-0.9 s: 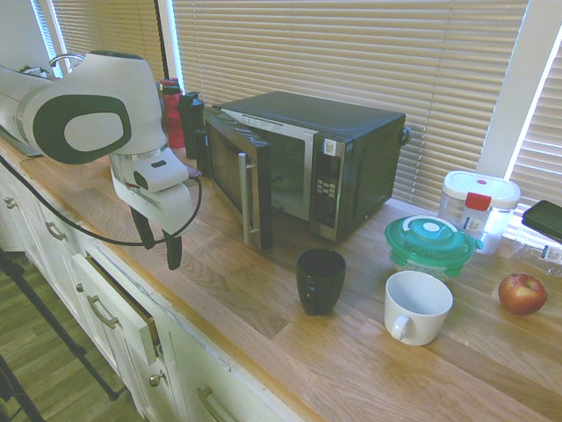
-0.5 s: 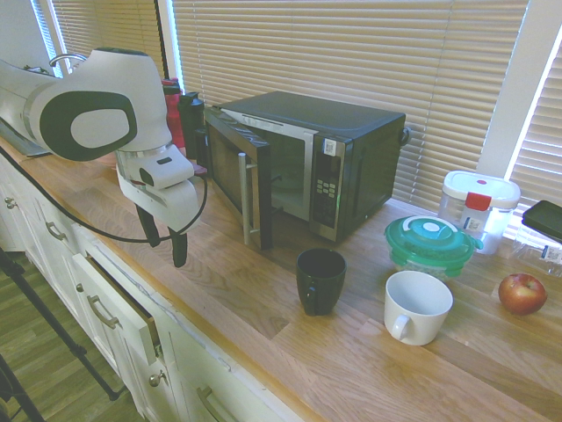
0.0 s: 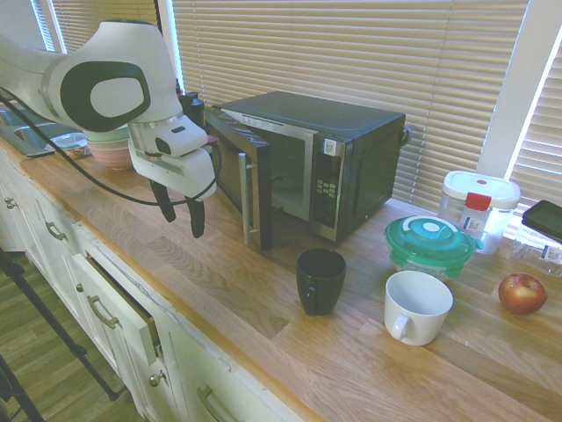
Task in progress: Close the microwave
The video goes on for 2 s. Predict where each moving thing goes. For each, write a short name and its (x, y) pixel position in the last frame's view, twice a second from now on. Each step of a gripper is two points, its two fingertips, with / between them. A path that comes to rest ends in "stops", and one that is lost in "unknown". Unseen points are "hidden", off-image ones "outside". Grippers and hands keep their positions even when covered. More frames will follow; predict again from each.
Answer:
microwave door: (237, 173) (245, 172) (253, 168) (258, 165) (258, 165)
robot gripper: (171, 221)/(198, 236) (205, 191)/(234, 202) (236, 179)/(267, 188) (256, 173)/(287, 181) (252, 174)/(284, 183)

